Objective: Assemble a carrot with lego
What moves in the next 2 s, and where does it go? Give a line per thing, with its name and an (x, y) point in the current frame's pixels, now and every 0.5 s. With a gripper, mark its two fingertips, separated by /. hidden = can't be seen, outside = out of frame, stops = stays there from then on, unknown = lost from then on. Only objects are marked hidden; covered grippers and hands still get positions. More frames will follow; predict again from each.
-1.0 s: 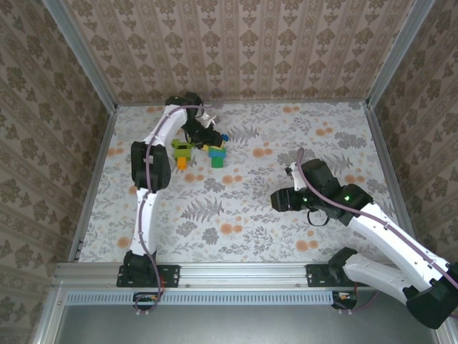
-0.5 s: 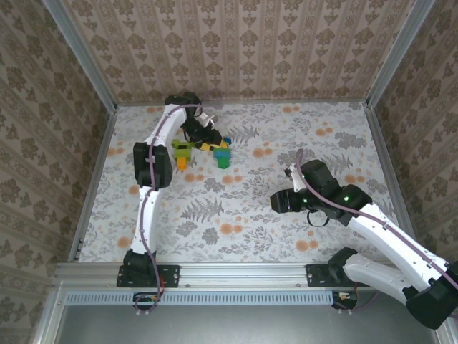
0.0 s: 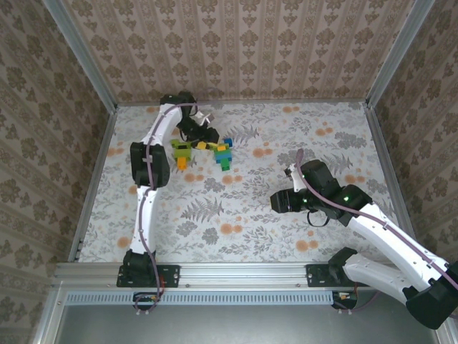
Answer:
robot's left gripper: (209, 149)/(218, 146) (163, 142)/(185, 140) (130, 162)/(155, 157) (127, 172)/(152, 167) (134, 164)/(159, 162)
robot's right gripper: (272, 201)/(287, 198) (278, 194)/(296, 190) (290, 171)/(312, 169) (314, 170)/(337, 172) (308, 165)/(333, 166)

